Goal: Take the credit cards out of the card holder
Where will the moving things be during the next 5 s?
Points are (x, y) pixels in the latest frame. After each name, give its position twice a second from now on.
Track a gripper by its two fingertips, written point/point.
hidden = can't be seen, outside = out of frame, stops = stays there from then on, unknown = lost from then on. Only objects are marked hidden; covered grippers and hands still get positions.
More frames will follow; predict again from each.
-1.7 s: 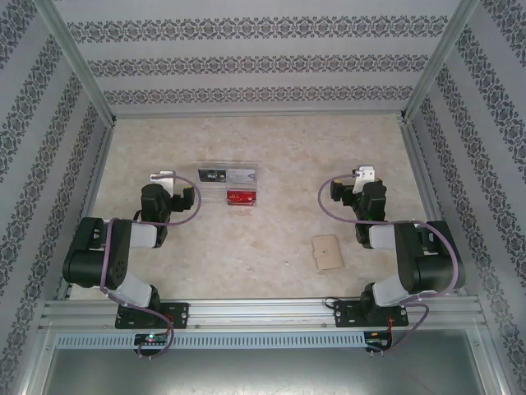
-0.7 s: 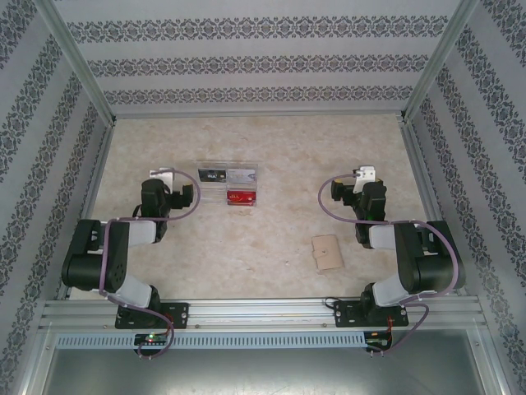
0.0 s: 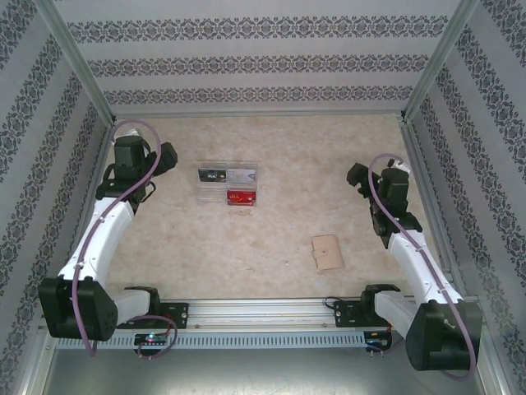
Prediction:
beige card holder: (327, 252) (327, 252) (323, 251) (316, 250) (307, 245) (286, 235) stops
left gripper: (170, 146)/(170, 146) (189, 159)/(189, 159) (203, 171)/(203, 171) (215, 181)/(215, 181) (218, 192)/(218, 192) (225, 199)/(225, 199) (247, 211)/(247, 211) (273, 225)/(273, 225) (285, 235)/(285, 235) stops
right gripper: (355, 165)/(355, 165) (335, 213)/(335, 213) (319, 238)/(319, 238) (306, 247)/(306, 247) (293, 242)/(293, 242) (272, 226)/(272, 226) (286, 220)/(286, 220) (311, 224)/(311, 224) (322, 232)/(322, 232) (324, 236)/(324, 236) (323, 237)/(323, 237)

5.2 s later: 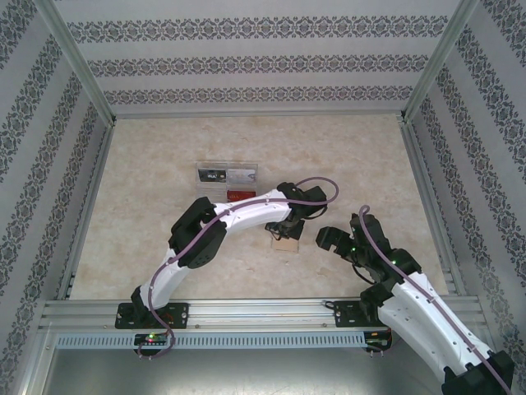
beige card holder: (286, 235) (283, 235) (279, 235) (278, 234) (279, 234) (280, 234) (276, 234) (271, 234) stops
left gripper: (283, 235)/(283, 235) (279, 233)/(279, 233) (275, 230)/(275, 230) (274, 229)/(274, 229) (274, 229)/(274, 229) (274, 229)/(274, 229) (263, 228)/(263, 228) (247, 222)/(247, 222) (262, 224)/(262, 224) (260, 229)/(260, 229) (262, 230)/(262, 230)
right gripper: (321, 237)/(321, 237) (306, 235)/(306, 235) (291, 232)/(291, 232) (287, 231)/(287, 231) (290, 230)/(290, 230) (293, 230)/(293, 230) (294, 230)/(294, 230) (284, 228)/(284, 228) (286, 230)/(286, 230) stops

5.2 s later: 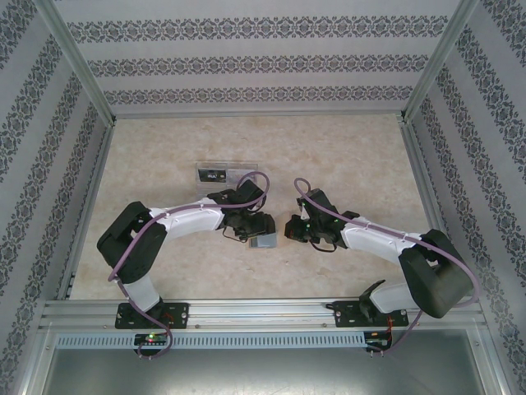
left gripper: (264, 230)/(264, 230) (273, 227)/(273, 227) (280, 224)/(280, 224) (270, 225)/(270, 225) (257, 229)/(257, 229) (254, 233)/(254, 233) stops
right gripper: (287, 233)/(287, 233) (287, 233)/(287, 233) (292, 230)/(292, 230) (288, 223)/(288, 224) (275, 221)/(275, 224) (271, 228)/(273, 233) (271, 230)/(273, 235) (274, 229)/(276, 234) (275, 227)/(277, 232) (271, 228)/(272, 233) (270, 230)/(271, 233)

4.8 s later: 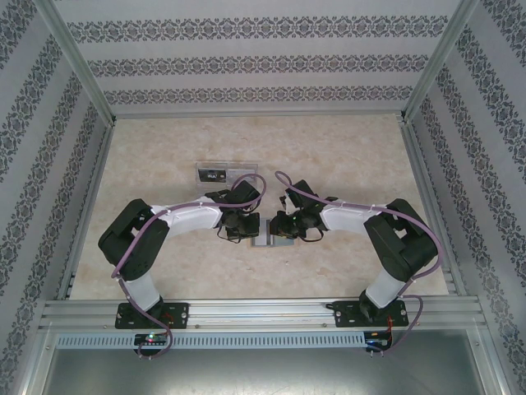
white card with black stripe: (262, 233) (263, 233) (270, 232) (276, 229) (282, 225) (286, 218) (277, 198) (271, 188) (265, 184) (259, 177) (245, 170)
left gripper: (254, 233)/(254, 233) (254, 233)/(254, 233) (255, 232)/(255, 232) (257, 229)/(257, 229) (259, 227)/(259, 227) (260, 220)/(260, 221) (256, 199)/(254, 202) (253, 187)/(250, 193) (250, 182)/(245, 190) (240, 179)/(232, 189) (224, 179)/(222, 188)
right gripper: (270, 229)/(271, 234) (271, 231)/(271, 233) (278, 230)/(278, 232) (283, 227)/(283, 229) (289, 224)/(289, 226) (292, 217)/(292, 219) (284, 197)/(284, 199) (277, 187)/(277, 189) (273, 183)/(273, 185) (266, 177)/(266, 179) (252, 171)/(252, 173)

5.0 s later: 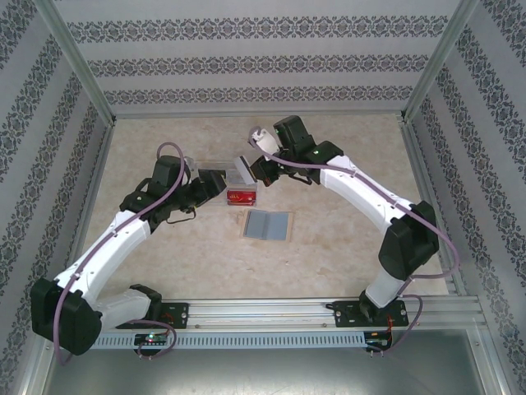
left gripper: (224, 179)/(222, 188) (217, 186)/(217, 191) (214, 187)/(214, 192) (211, 187)/(211, 192) (211, 189)/(211, 194) (211, 190)/(211, 195) (213, 194)/(213, 198) (223, 203)/(223, 207) (236, 216)/(236, 218) (247, 225)/(247, 227) (253, 226)/(253, 228)
right gripper: (252, 171)/(252, 173) (246, 172)/(246, 174) (245, 173)/(245, 175) (244, 175)/(244, 177) (243, 173)/(243, 176) (242, 171)/(243, 175) (246, 173)/(248, 179) (270, 194)/(271, 200) (288, 216)/(290, 221) (289, 225)/(290, 230) (286, 227)/(286, 231)

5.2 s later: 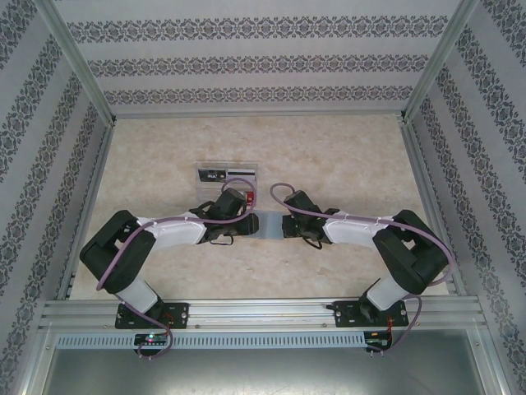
beige card holder: (266, 225) (260, 230) (253, 235) (250, 237) stops
left gripper: (255, 226)/(255, 228) (254, 232)/(254, 233) (253, 237)/(253, 238) (258, 237)/(258, 239) (247, 237)/(247, 238) (228, 245)/(228, 246) stops
right gripper: (285, 228)/(285, 231) (278, 232)/(278, 235) (271, 236)/(271, 239) (271, 235)/(271, 239) (269, 232)/(270, 237) (252, 233)/(253, 239) (249, 235)/(250, 241) stops

